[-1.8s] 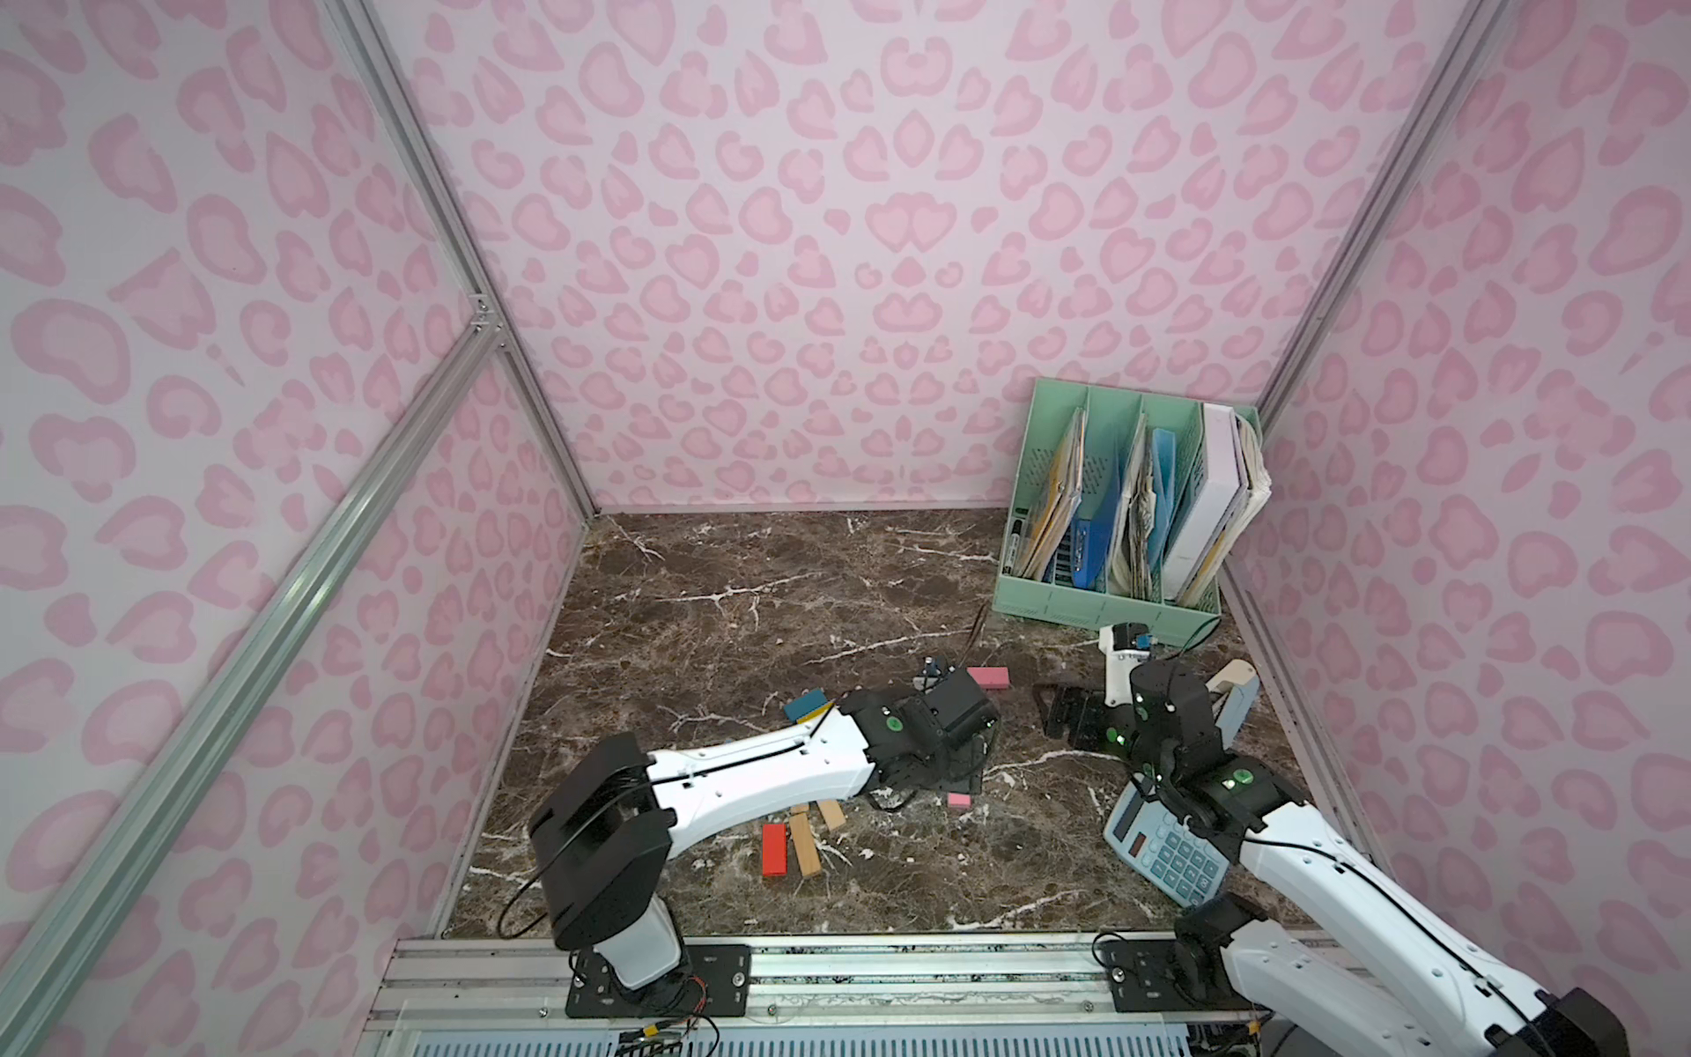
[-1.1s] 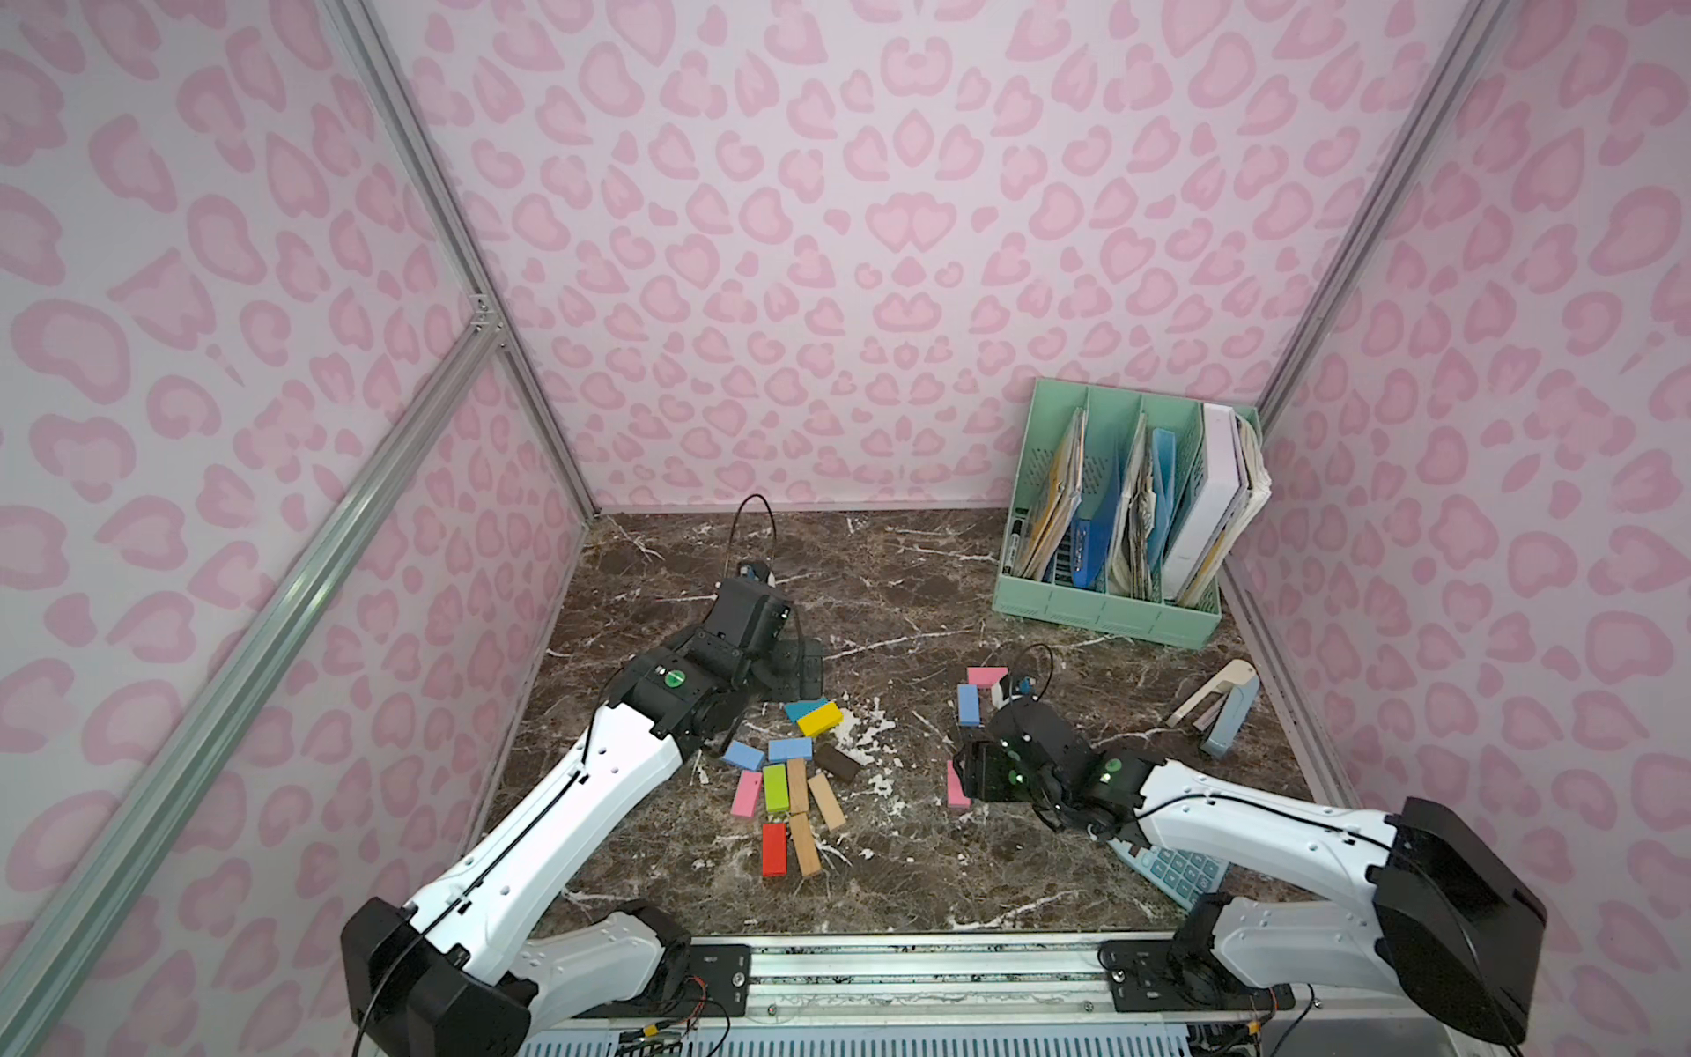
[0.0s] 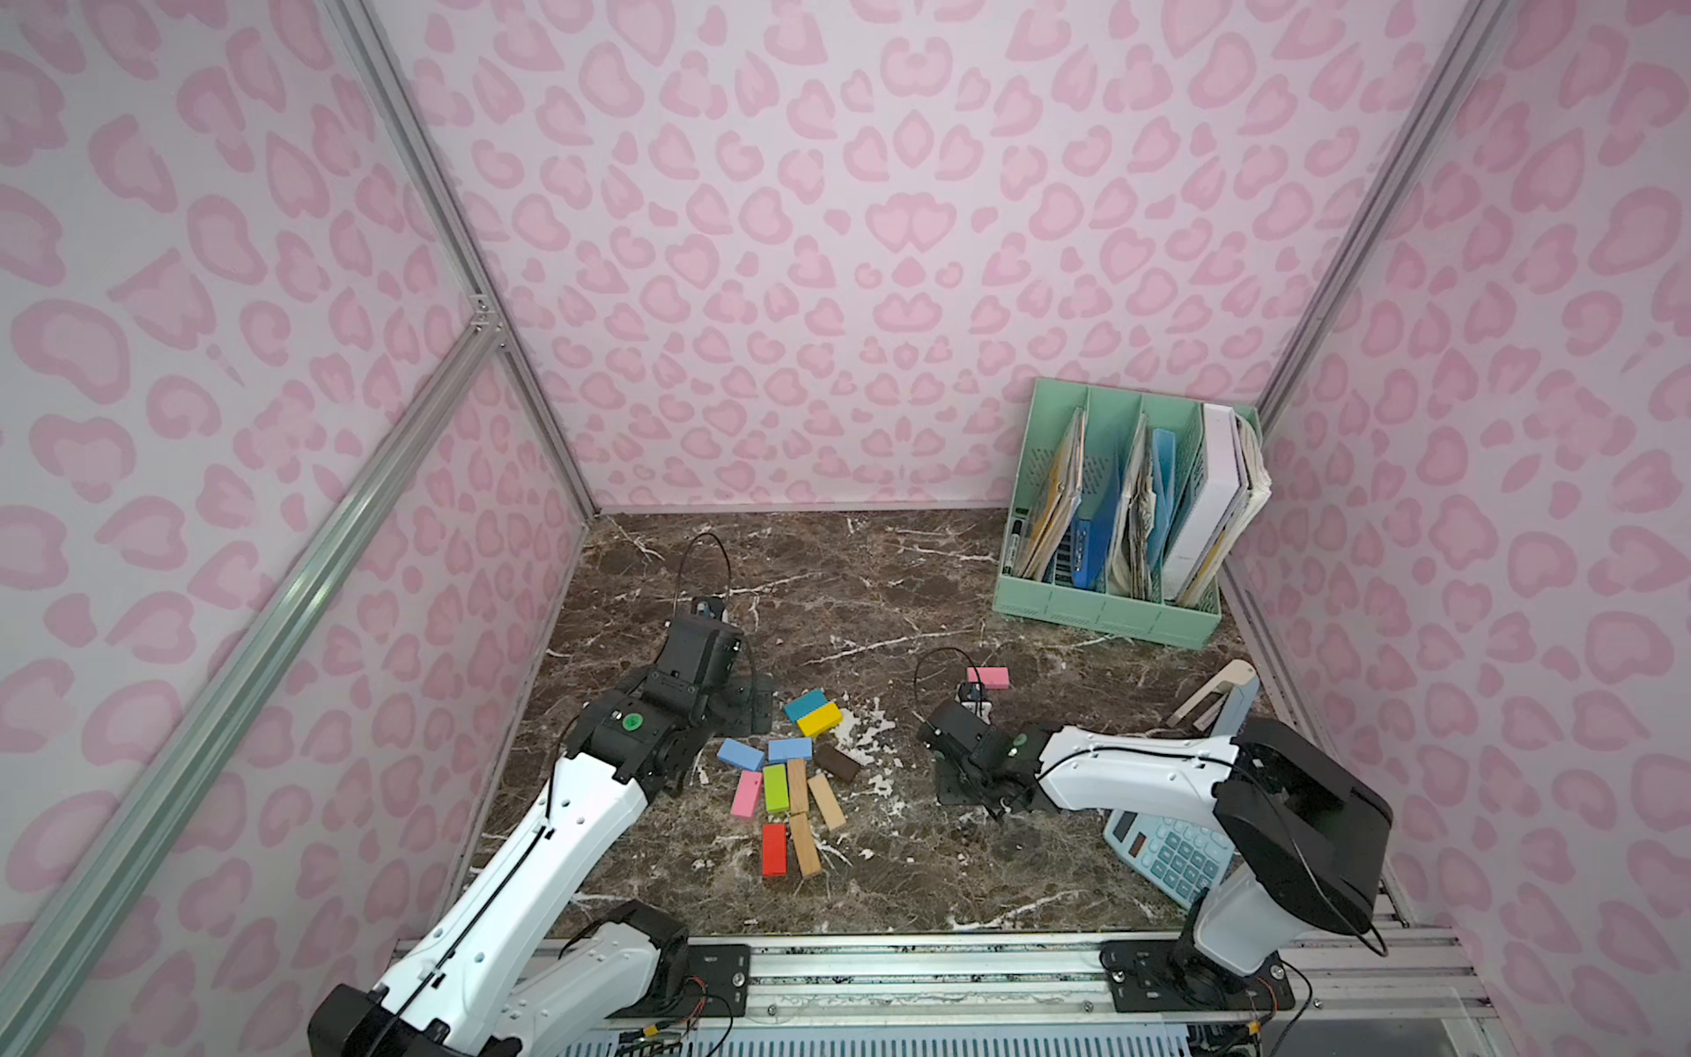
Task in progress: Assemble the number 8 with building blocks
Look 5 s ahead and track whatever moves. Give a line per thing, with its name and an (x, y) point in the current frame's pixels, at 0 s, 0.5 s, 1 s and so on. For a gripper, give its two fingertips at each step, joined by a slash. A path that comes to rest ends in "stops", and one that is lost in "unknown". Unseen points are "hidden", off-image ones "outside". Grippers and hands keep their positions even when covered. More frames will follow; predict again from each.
robot's right gripper: (948, 775)/(970, 775) (988, 745)/(1009, 747) (994, 722)/(1014, 723) (997, 712)/(1018, 712) (996, 703)/(1015, 704) (996, 699)/(1015, 699) (990, 698)/(1021, 698) (983, 672)/(1026, 673) (974, 716)/(1030, 710) (976, 728)/(1032, 721) (978, 731)/(1035, 723)

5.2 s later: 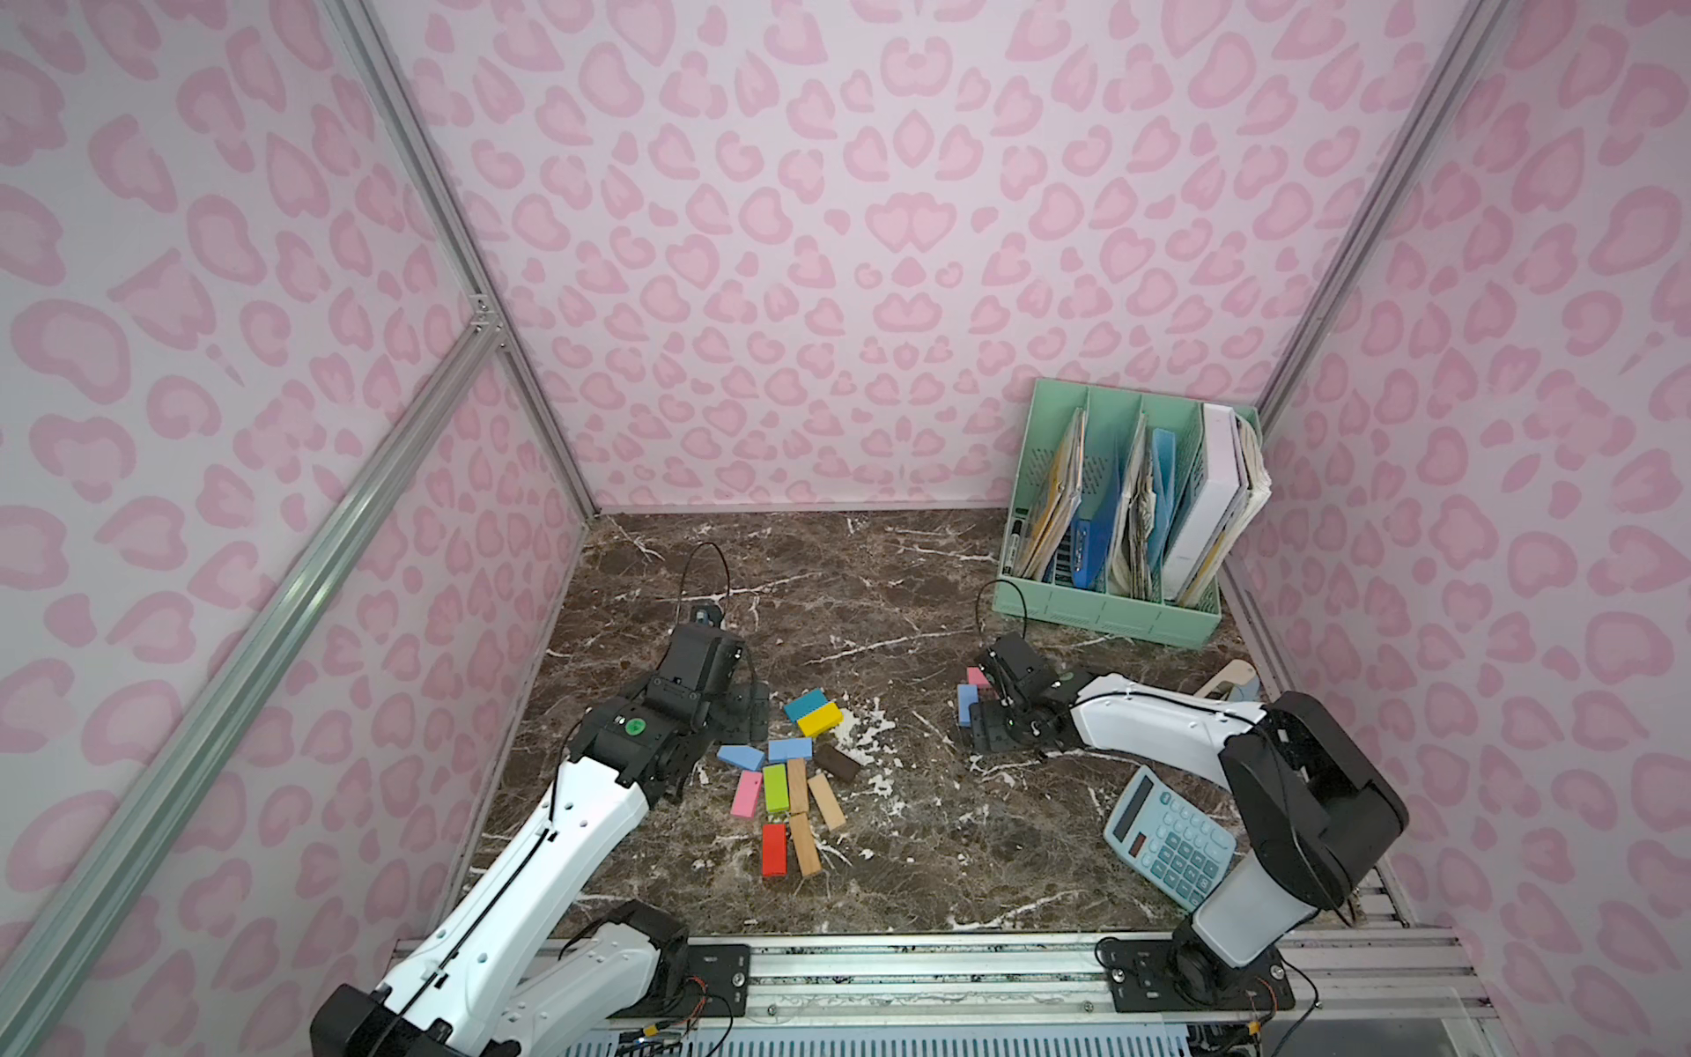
light blue block: (743, 756) (743, 756) (743, 756) (743, 756) (743, 756) (743, 756) (739, 739) hidden hidden (970, 798) (970, 798)
robot's left gripper: (686, 698)/(756, 698) (686, 698)/(756, 698) (680, 716)/(754, 705) (701, 762)/(754, 733) (718, 768)/(757, 739) (727, 767)/(755, 745) (731, 751)/(748, 738) (767, 690)/(789, 686) (904, 745)/(923, 757) (964, 790)/(979, 806) (948, 778)/(986, 817)
robot's right gripper: (979, 731)/(1036, 724) (981, 729)/(1038, 722) (982, 708)/(1041, 702) (1003, 706)/(1062, 702) (1015, 707)/(1074, 706) (1024, 708)/(1083, 708) (1025, 711)/(1084, 711) (1029, 696)/(1090, 696) (1054, 675)/(1119, 679) (1093, 667)/(1163, 678) (1088, 676)/(1159, 684)

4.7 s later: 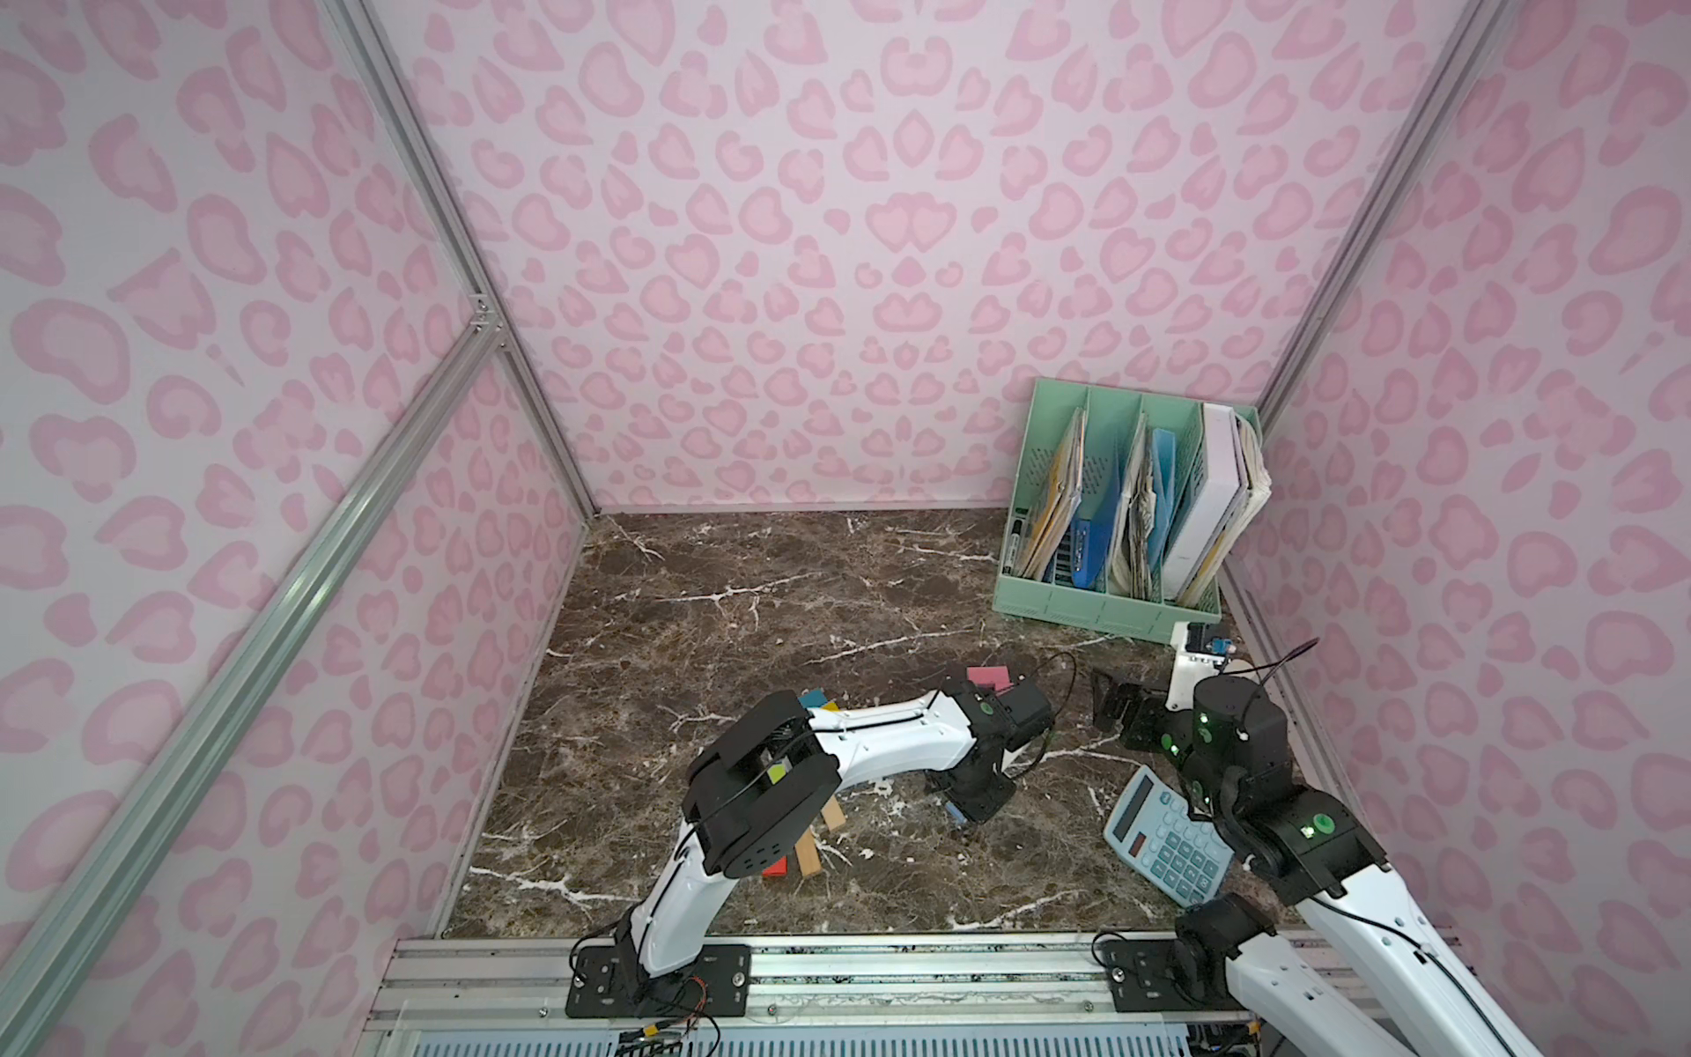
robot's left gripper: (960, 791)/(982, 813) (927, 752)/(973, 795) (810, 670)/(879, 698) (741, 664)/(813, 688) (735, 678)/(805, 705) (728, 688)/(799, 710) stops
robot's right gripper: (1094, 672)/(1165, 682) (1070, 685)/(1138, 686) (984, 740)/(1039, 711) (947, 791)/(997, 750) (949, 818)/(990, 779) (958, 812)/(988, 786) (965, 769)/(1004, 757) (967, 749)/(1007, 741) stops

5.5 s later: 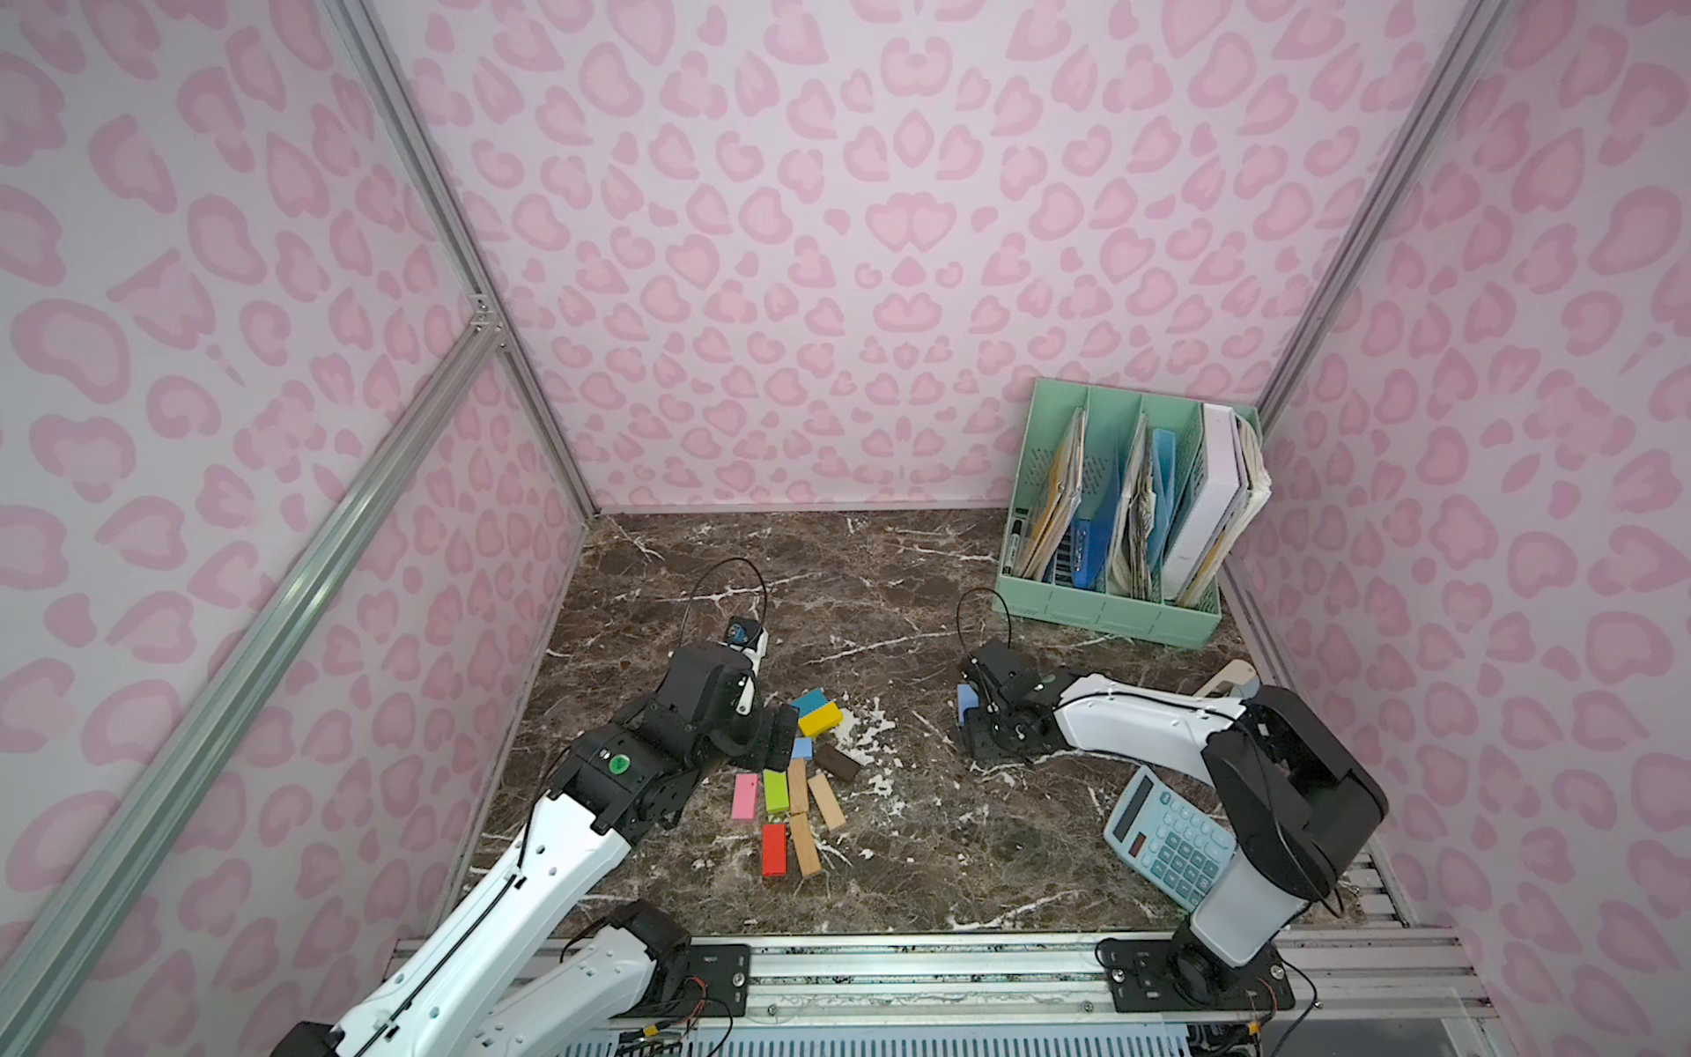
robot's left gripper: (725, 699)/(794, 717) (725, 699)/(795, 717) (725, 699)/(796, 717) (734, 704)/(806, 709) (759, 720)/(825, 700) (774, 722)/(831, 692) (783, 722)/(831, 695) (790, 716)/(824, 697) (787, 673)/(828, 662) (862, 697)/(901, 714) (948, 763)/(978, 798)
robot's right gripper: (972, 742)/(1013, 738) (970, 740)/(1012, 736) (963, 741)/(1015, 738) (967, 701)/(1024, 698) (984, 711)/(1041, 703) (1003, 718)/(1062, 710) (1015, 723)/(1073, 716) (1015, 723)/(1072, 717) (1020, 716)/(1080, 709) (1029, 708)/(1091, 703) (1069, 705)/(1131, 717)

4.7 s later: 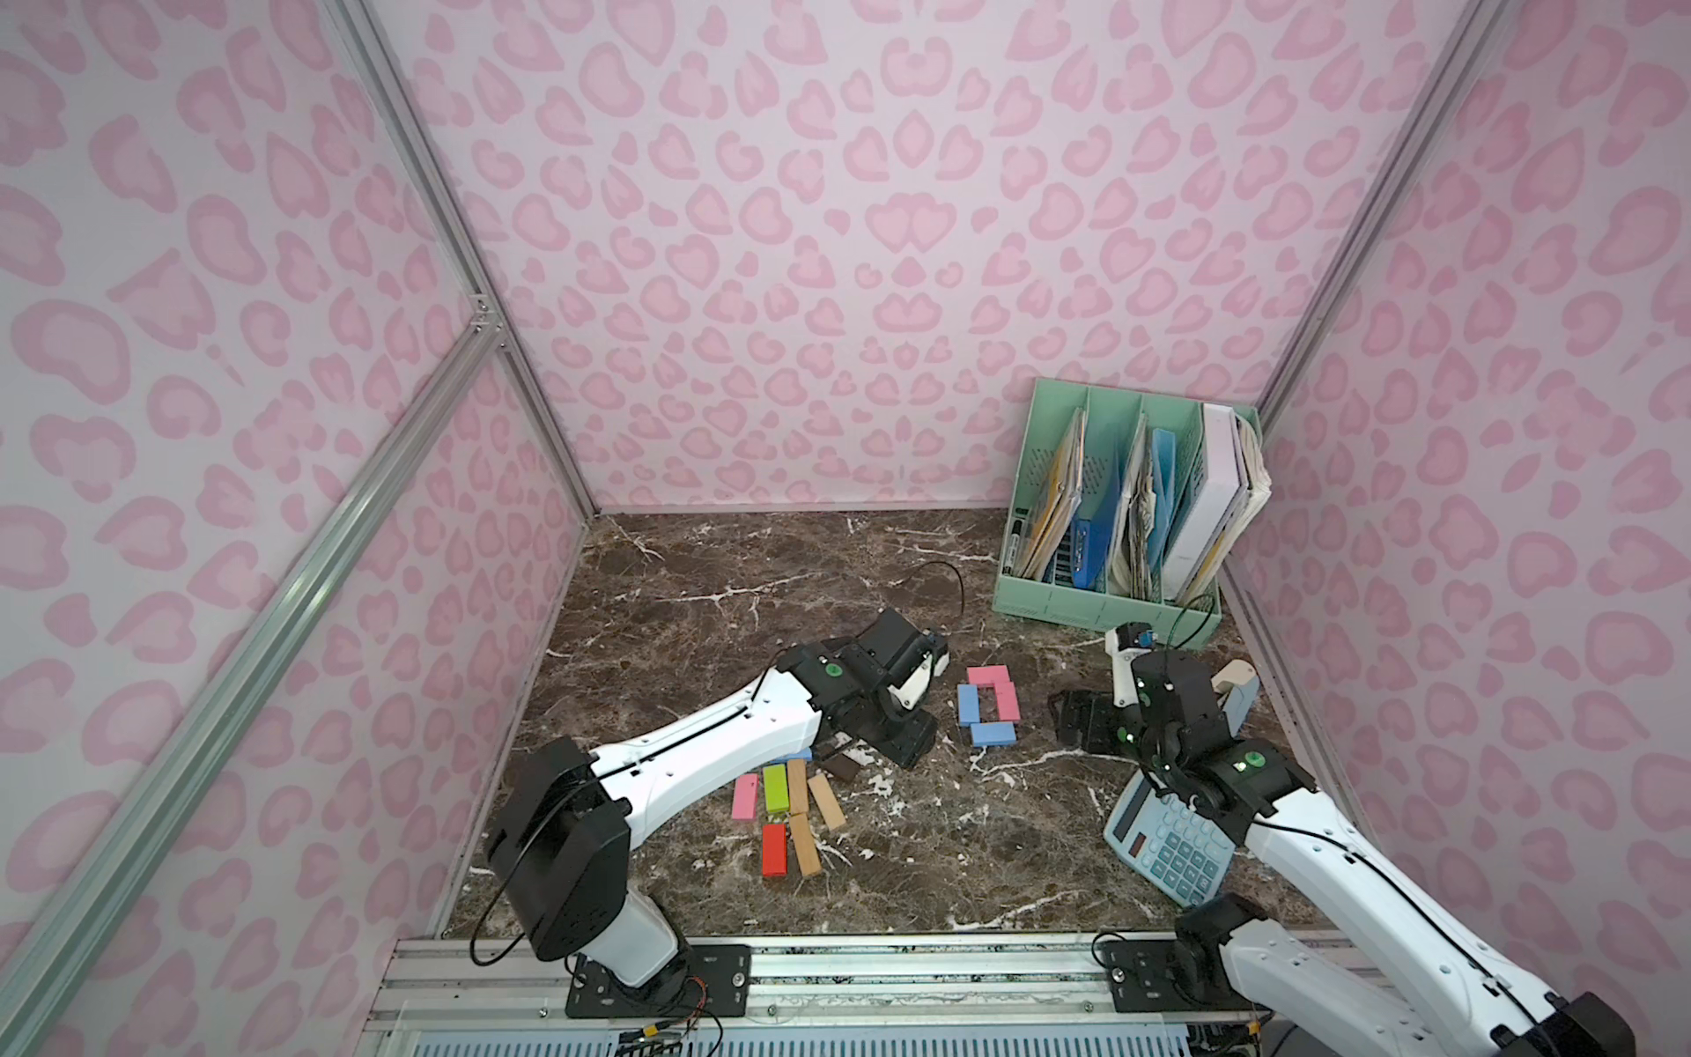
robot's left gripper: (895, 720)/(930, 745) (961, 783)/(987, 821) (956, 801)/(980, 841) (942, 772)/(981, 835) (850, 690)/(910, 733) (765, 664)/(837, 690) (753, 674)/(824, 703) stops
robot's right gripper: (1049, 700)/(1112, 704) (1068, 706)/(1129, 718) (1065, 711)/(1126, 723) (1065, 705)/(1125, 717) (978, 754)/(1029, 737) (943, 818)/(980, 793) (952, 829)/(978, 812) (955, 806)/(971, 800) (968, 788)/(989, 786) stops

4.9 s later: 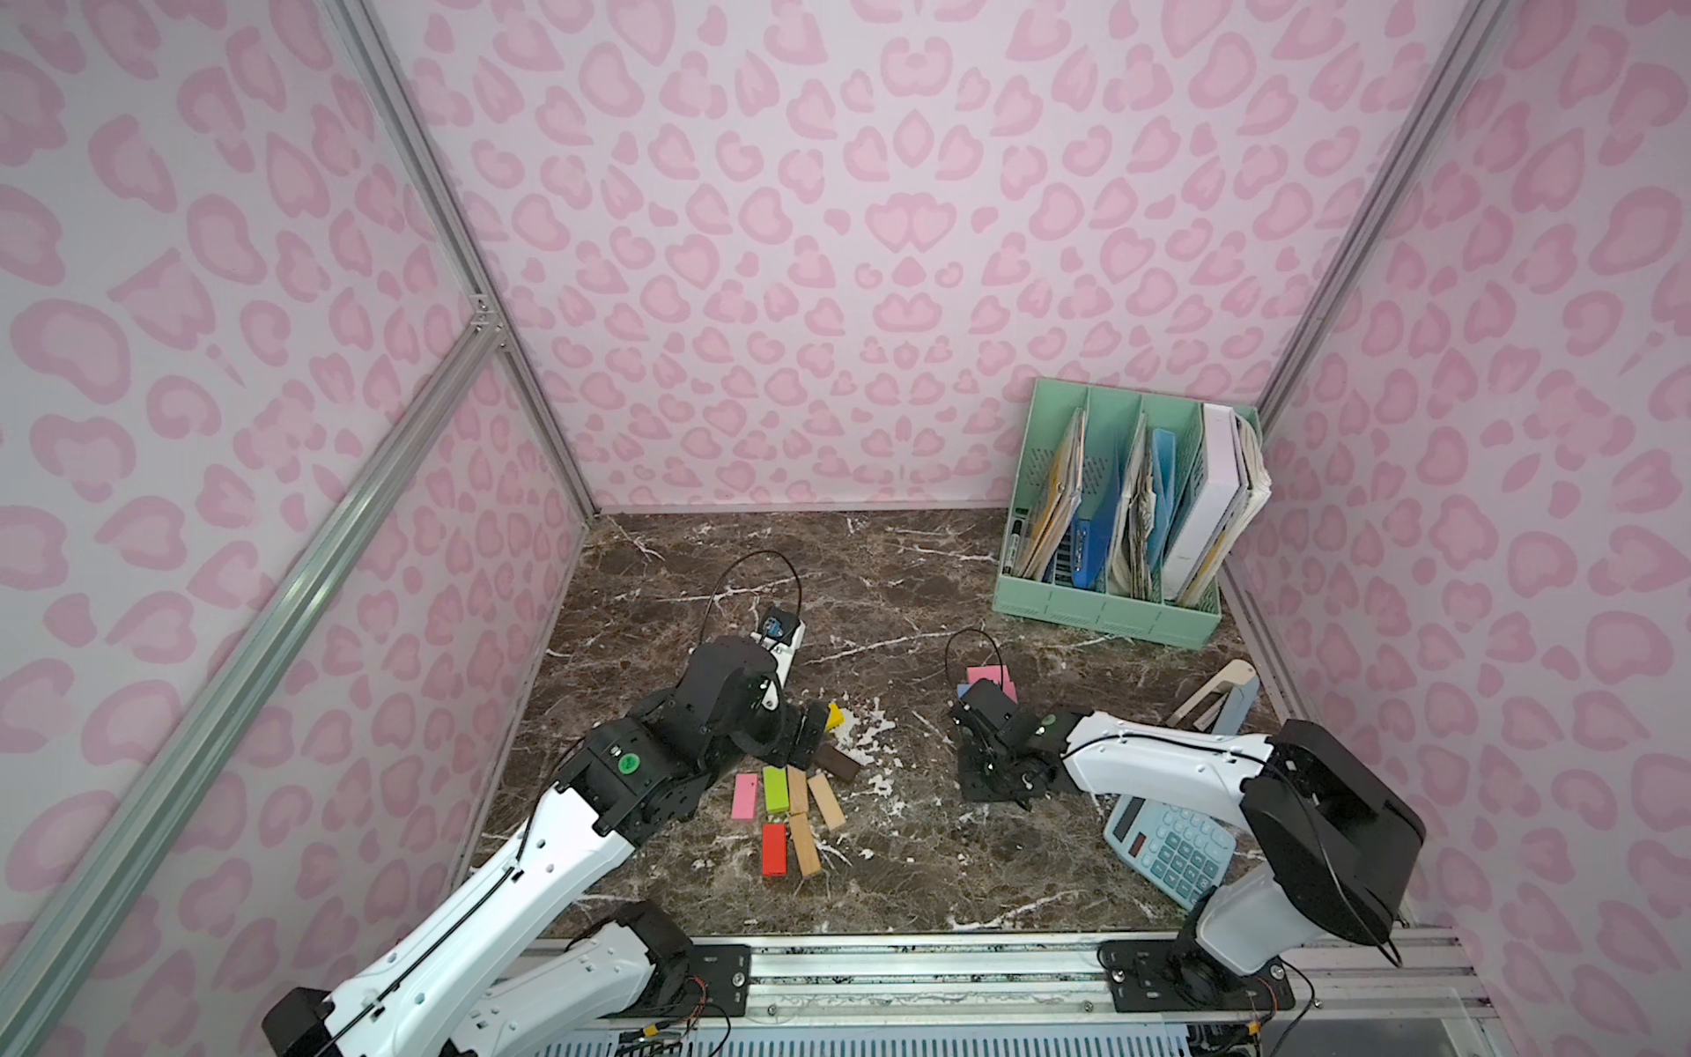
robot's left gripper: (754, 678)/(825, 708) (755, 678)/(825, 708) (755, 678)/(826, 709) (760, 681)/(830, 711) (767, 682)/(836, 709) (767, 684)/(835, 711) (768, 685)/(836, 713) (768, 686)/(836, 714) (767, 687)/(835, 715) (764, 695)/(832, 711) (777, 725)/(843, 709)
robot's right gripper: (966, 781)/(988, 781) (968, 772)/(990, 771) (964, 770)/(988, 769) (954, 747)/(992, 747) (966, 754)/(1013, 751) (969, 785)/(1019, 780) (981, 797)/(1032, 791) (982, 793)/(1034, 787) (970, 751)/(1024, 747) (988, 693)/(1043, 692) (1013, 704)/(1067, 705)

